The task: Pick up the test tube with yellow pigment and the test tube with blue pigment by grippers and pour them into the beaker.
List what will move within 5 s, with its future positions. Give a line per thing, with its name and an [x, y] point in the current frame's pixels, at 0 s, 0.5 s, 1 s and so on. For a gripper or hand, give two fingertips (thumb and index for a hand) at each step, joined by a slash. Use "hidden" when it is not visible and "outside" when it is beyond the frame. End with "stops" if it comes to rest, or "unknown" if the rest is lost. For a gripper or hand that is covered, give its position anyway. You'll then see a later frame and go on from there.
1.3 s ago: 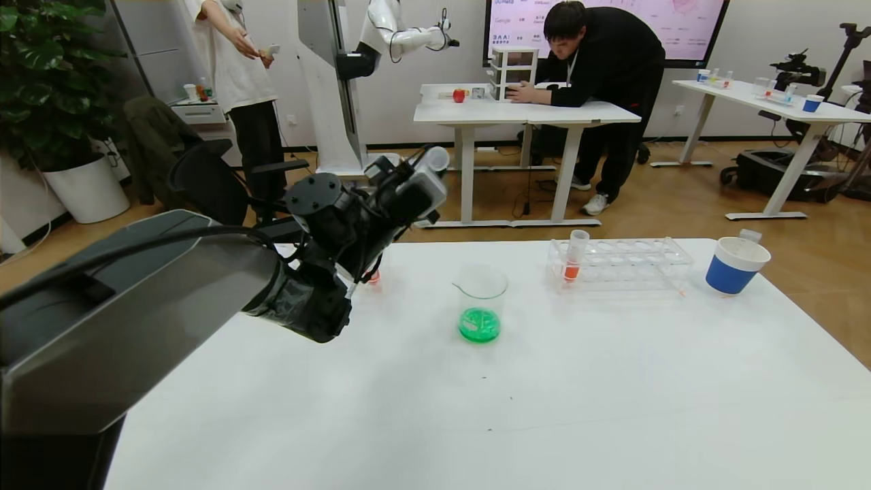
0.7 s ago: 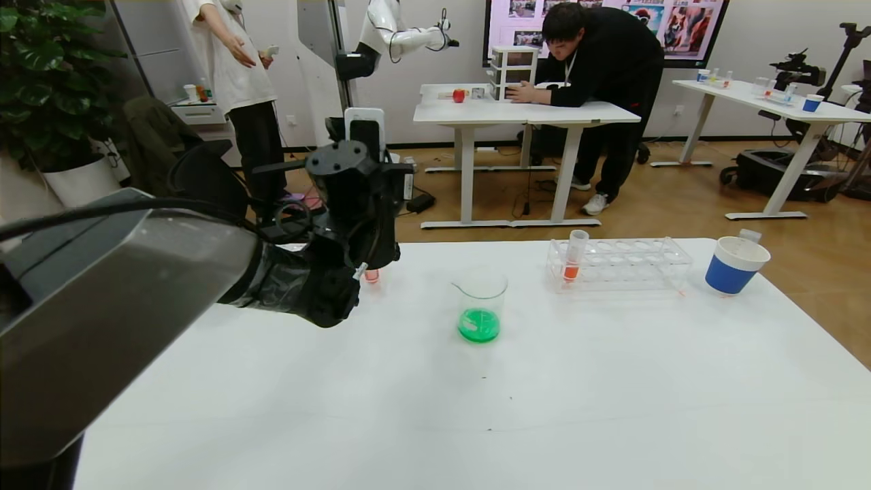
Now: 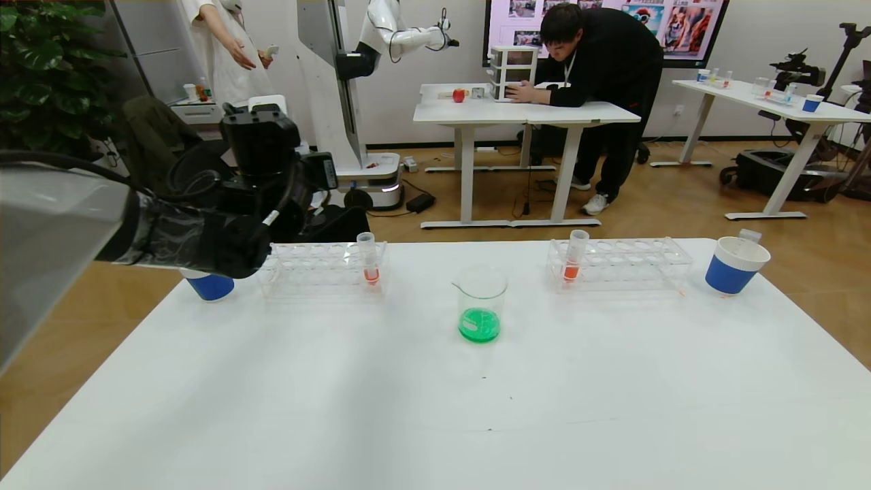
empty clear test tube: [312, 185] [207, 193] [173, 208] [191, 224] [200, 247] [205, 257] [208, 261] stops
left black gripper: [297, 169]/[325, 167] [190, 182]/[220, 178] [157, 201]/[185, 196] [176, 217]/[203, 213] [184, 239]/[212, 235] [188, 246]/[217, 242] [203, 206]/[248, 202] [214, 162]/[273, 158] [162, 113]/[218, 106] outside outside
right black gripper: [773, 83]/[780, 86] [775, 80]/[782, 83] [775, 78]/[784, 81] [764, 74]/[773, 77] [734, 57]/[742, 61] [721, 64]/[729, 68] [717, 67]/[725, 71] [714, 71]/[723, 73] stops
hand of person in white on the left: [249, 59]/[253, 69] [251, 60]/[254, 71] [253, 63]/[256, 73] [254, 64]/[257, 74] [253, 65]/[257, 76] [254, 67]/[258, 77] [254, 71]/[258, 82] [254, 76]/[257, 87] [259, 90]/[261, 102] [266, 90]/[268, 102] [274, 61]/[280, 71]

